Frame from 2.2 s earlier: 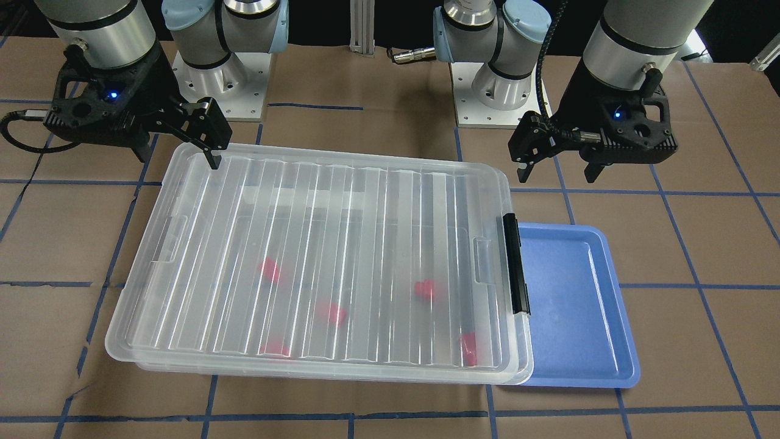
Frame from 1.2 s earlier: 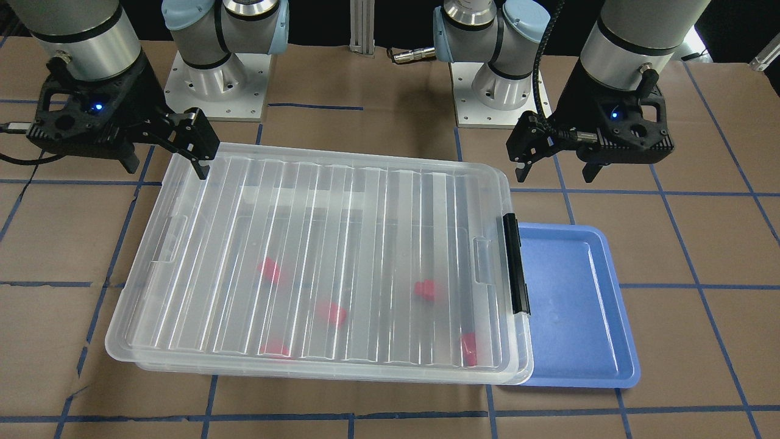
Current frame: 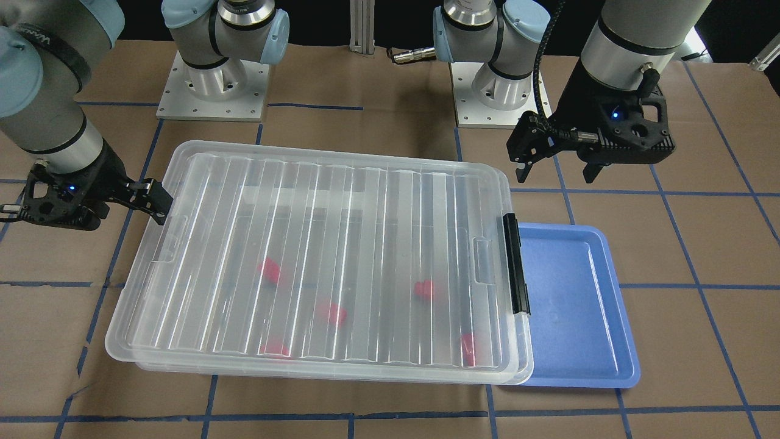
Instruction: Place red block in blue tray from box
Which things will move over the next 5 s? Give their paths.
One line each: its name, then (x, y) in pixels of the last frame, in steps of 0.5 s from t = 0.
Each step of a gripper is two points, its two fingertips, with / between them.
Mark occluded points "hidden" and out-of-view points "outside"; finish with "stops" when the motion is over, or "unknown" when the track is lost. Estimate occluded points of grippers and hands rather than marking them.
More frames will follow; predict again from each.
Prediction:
clear plastic box lid: (328, 262) (318, 262) (309, 262) (294, 262) (268, 260) (242, 258) (217, 256) (193, 254) (183, 254) stops
robot's left gripper: (584, 178)/(522, 178) (585, 178)/(523, 178) (584, 178)/(522, 178) (581, 183)/(520, 183) (579, 196)/(517, 185) (565, 224)/(514, 192) (538, 256)/(509, 209) (485, 273)/(471, 224) (453, 282)/(448, 235) (436, 300)/(433, 258) (429, 310)/(426, 273)
robot's right gripper: (162, 218)/(109, 212) (163, 220)/(111, 213) (154, 225)/(98, 222) (129, 226)/(71, 222) (97, 222)/(39, 217) (78, 219)/(21, 214) (54, 217)/outside (28, 213)/outside (22, 213)/outside (41, 212)/outside (90, 179)/(25, 174)

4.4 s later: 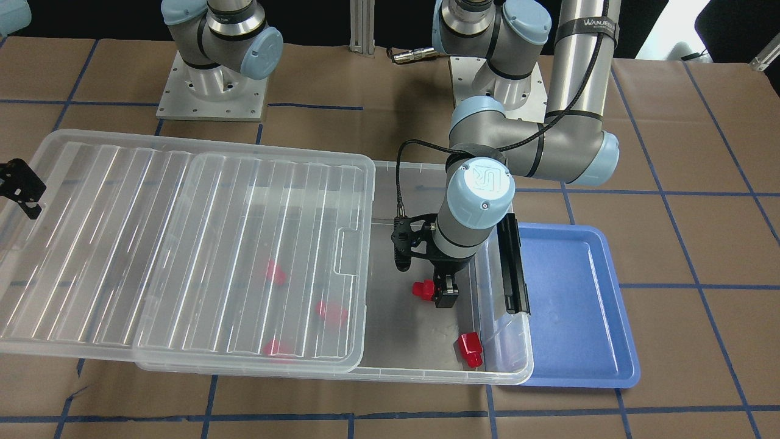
red block: (428, 290) (430, 286) (433, 282) (450, 276) (500, 264) (529, 272) (558, 281) (565, 287) (559, 291) (553, 296) (552, 296)
robot's left gripper: (439, 297)/(436, 253) (430, 310)/(427, 270) (429, 300)/(427, 281) (443, 284)/(441, 266) (503, 278)/(498, 257) (580, 278)/(575, 258) (577, 288)/(573, 271) (565, 297)/(562, 280) (575, 300)/(567, 265) (607, 264)/(590, 214) (608, 231)/(573, 180)
robot's right gripper: (34, 214)/outside (75, 190)/(10, 185) (163, 152)/(98, 147) (221, 152)/(157, 146) (223, 155)/(159, 149) (200, 162)/(136, 158) (73, 175)/(5, 166) outside outside outside outside

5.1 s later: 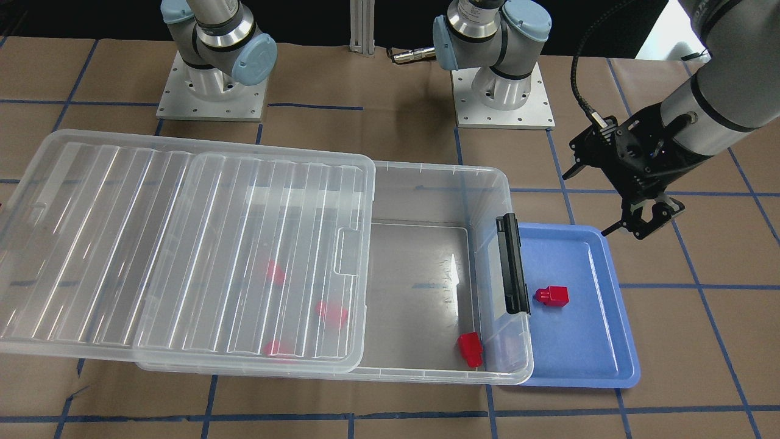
clear plastic box lid: (183, 254) (199, 255) (214, 257) (230, 258) (254, 261) (274, 262) (291, 262) (304, 263) (312, 263) stops
robot's left gripper: (605, 230)/(569, 179) (593, 229)/(547, 182) (564, 219)/(510, 185) (568, 188)/(506, 173) (572, 172)/(510, 164) (574, 167)/(512, 162) (572, 165)/(510, 161) (565, 167)/(504, 162) stops
robot's right gripper: outside (19, 208)/outside (40, 210)/outside (59, 216)/(5, 213) (80, 221)/(26, 221) (97, 224)/(44, 227) (117, 225)/(64, 230) (132, 227)/(79, 233) (140, 227)/(87, 235) (120, 221)/(60, 229) (159, 193)/(93, 197)

